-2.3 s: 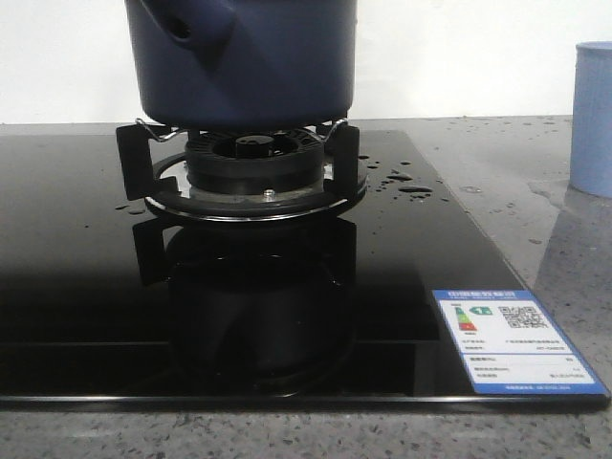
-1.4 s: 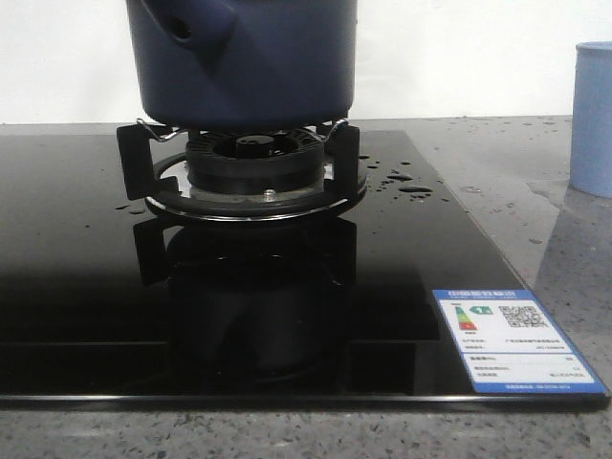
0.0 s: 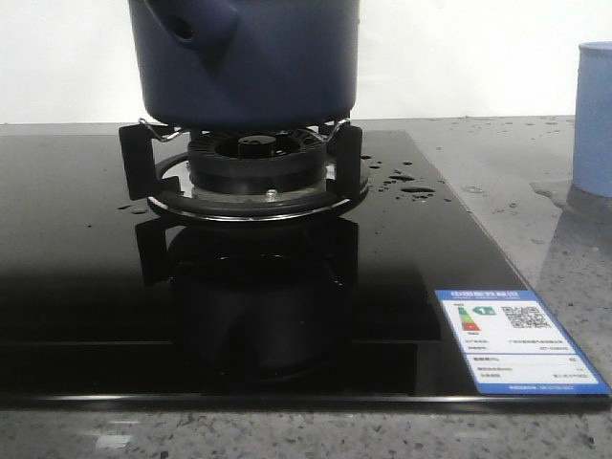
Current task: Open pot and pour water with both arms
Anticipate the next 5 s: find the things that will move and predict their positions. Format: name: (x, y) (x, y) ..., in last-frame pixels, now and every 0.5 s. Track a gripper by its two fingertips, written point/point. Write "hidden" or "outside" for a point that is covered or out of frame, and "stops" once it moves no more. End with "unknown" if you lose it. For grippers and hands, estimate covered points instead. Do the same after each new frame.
light blue cup: (595, 120) (595, 120) (595, 120) (593, 119) (576, 62) hidden hidden hidden hidden hidden hidden
right gripper: outside (597, 86)/(610, 86) (564, 111)/(610, 107) (560, 101)/(610, 99) outside outside outside outside outside outside outside

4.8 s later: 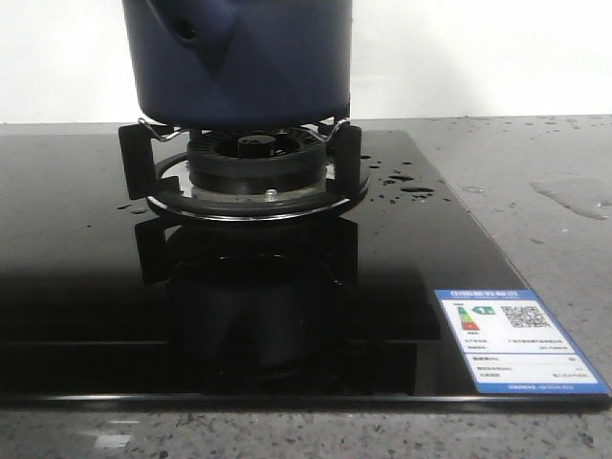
light blue cup: hidden hidden hidden (585, 95) (585, 112) (585, 125) stops
right gripper: outside outside outside (547, 86)/(610, 72) (549, 82)/(610, 74) (558, 54)/(610, 54) (570, 17)/(610, 19) outside outside outside outside

